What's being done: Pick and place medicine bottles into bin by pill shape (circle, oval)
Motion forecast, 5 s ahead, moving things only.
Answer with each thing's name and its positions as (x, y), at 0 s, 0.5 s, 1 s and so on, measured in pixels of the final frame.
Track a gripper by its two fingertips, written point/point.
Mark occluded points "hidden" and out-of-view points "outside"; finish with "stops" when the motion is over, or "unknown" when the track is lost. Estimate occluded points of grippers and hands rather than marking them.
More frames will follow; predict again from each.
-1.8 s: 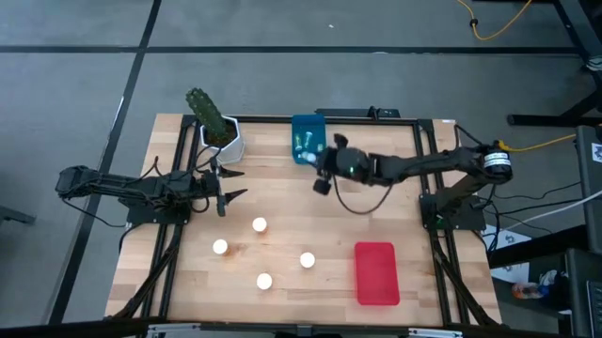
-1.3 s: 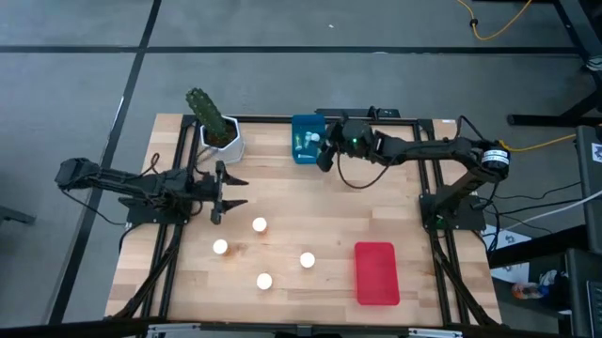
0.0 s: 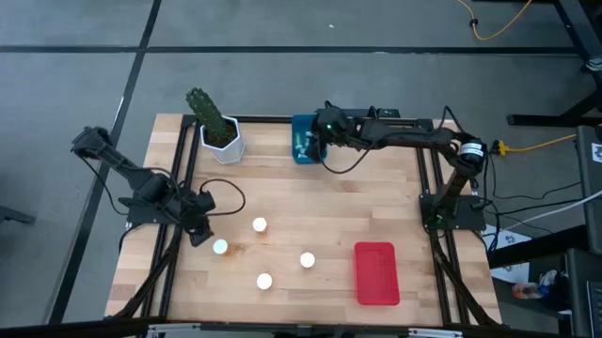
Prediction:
amber pill bottle with white cap: (222, 248) (222, 248) (223, 247) (227, 244) (233, 241) (234, 242) (234, 242) (234, 242) (235, 243) (237, 243) (246, 241)
robot's left gripper: (209, 222)/(213, 234) (201, 237)/(206, 249) (203, 244)/(208, 258) (217, 236)/(220, 251) (233, 234)/(234, 249) (244, 232)/(245, 247) (242, 234)/(243, 249) (234, 237)/(235, 251) (224, 237)/(227, 252) (226, 246)/(227, 253) (231, 246)/(231, 246)
robot's right gripper: (307, 137)/(314, 127) (320, 144)/(326, 133) (333, 146)/(338, 135) (348, 161)/(352, 148) (348, 173)/(352, 160) (349, 184)/(351, 170) (352, 186)/(354, 173) stops

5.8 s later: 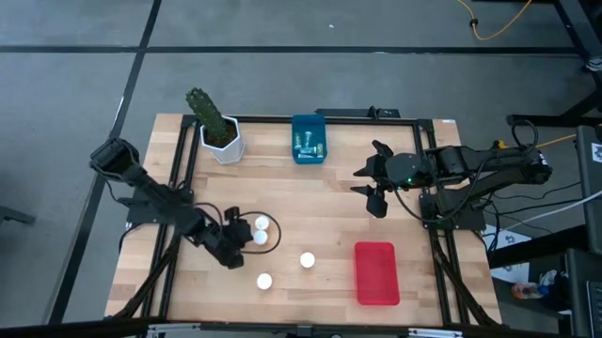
amber pill bottle with white cap: (261, 238) (272, 239) (287, 241) (294, 242) stops
amber pill bottle with white cap: (262, 224) (262, 224) (266, 223) (273, 223) (274, 223) (275, 223) (283, 222) (300, 220) (305, 218) stops
robot's left gripper: (254, 238)/(254, 238) (266, 239)/(266, 239) (280, 241)/(280, 241) (287, 242)/(287, 242) (270, 236)/(270, 236) (257, 222)/(257, 222) (276, 224)/(276, 224) (294, 226)/(294, 226) (298, 226)/(298, 226) (265, 236)/(265, 236) (252, 282)/(252, 282)

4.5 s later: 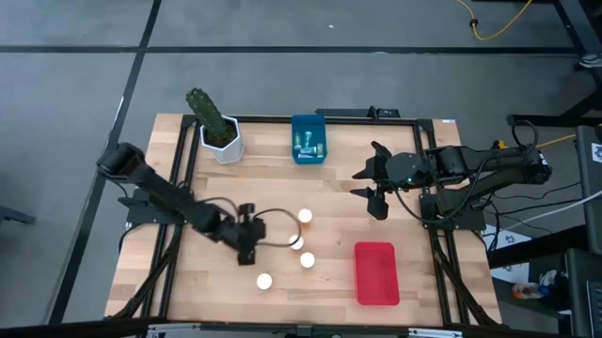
amber pill bottle with white cap: (305, 218) (305, 218) (305, 218) (305, 218) (305, 218) (305, 218) (305, 218) (305, 218) (315, 225) (322, 233) (324, 235)
amber pill bottle with white cap: (264, 282) (268, 280) (275, 276) (295, 261) (307, 255) (315, 254) stops
amber pill bottle with white cap: (308, 261) (308, 261) (309, 261) (315, 258) (321, 258) (329, 258) stops
robot's left gripper: (265, 236)/(265, 236) (252, 282)/(252, 282) (271, 282)/(271, 282) (290, 265)/(290, 265) (300, 254)/(300, 254) (312, 259)/(312, 259) (292, 243)/(292, 243) (292, 211)/(292, 211) (311, 220)/(311, 220) (322, 225)/(322, 225) (312, 213)/(312, 213)

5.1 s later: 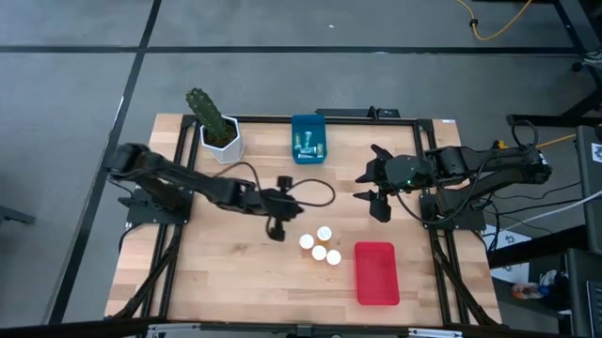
robot's left gripper: (303, 210)/(303, 210) (255, 219)/(255, 219) (248, 204)/(248, 204) (249, 192)/(249, 192) (246, 191)/(246, 191) stops
robot's right gripper: (354, 196)/(356, 183) (357, 202)/(358, 189) (355, 201)/(357, 188) (354, 201)/(356, 188) (354, 202)/(356, 189) (355, 202)/(357, 189) (355, 202)/(356, 189) (354, 202)/(356, 189) (348, 205)/(350, 187) (341, 225)/(341, 204) (338, 233)/(336, 213)

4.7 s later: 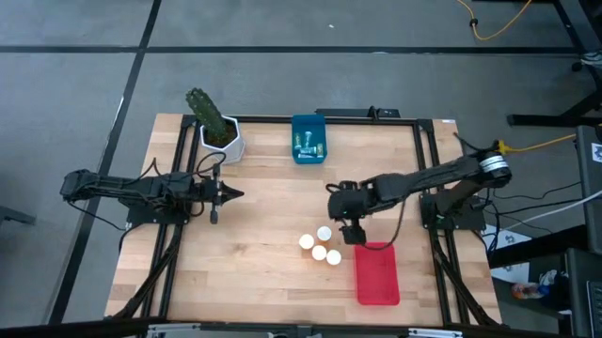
amber pill bottle with white cap: (324, 235) (324, 235) (324, 235) (324, 235) (324, 235) (331, 236) (356, 244) (369, 262) (368, 260) hidden (367, 257)
robot's right gripper: (340, 230)/(338, 209) (336, 234)/(332, 214) (330, 244)/(323, 225) (326, 243)/(318, 224) (324, 241)/(319, 227) (333, 238)/(328, 225) (362, 256)/(359, 241) (369, 272)/(369, 255) (366, 273)/(367, 256) (355, 280)/(353, 262) (339, 275)/(338, 256)

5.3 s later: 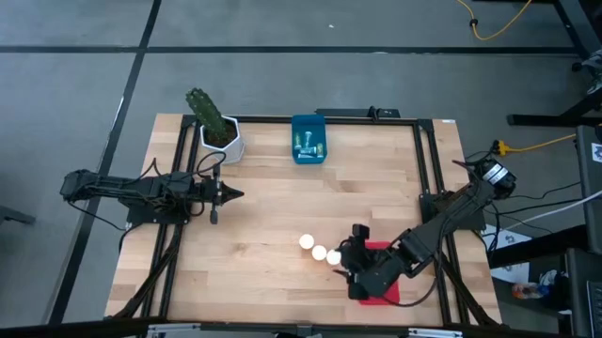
robot's right gripper: (334, 271)/(336, 252) (335, 275)/(336, 254) (336, 269)/(340, 249) (335, 263)/(338, 243) (334, 265)/(336, 246) (328, 262)/(333, 244) (327, 260)/(335, 244) (328, 259)/(335, 243) (330, 256)/(334, 245) (330, 251)/(331, 240) (368, 259)/(371, 246)

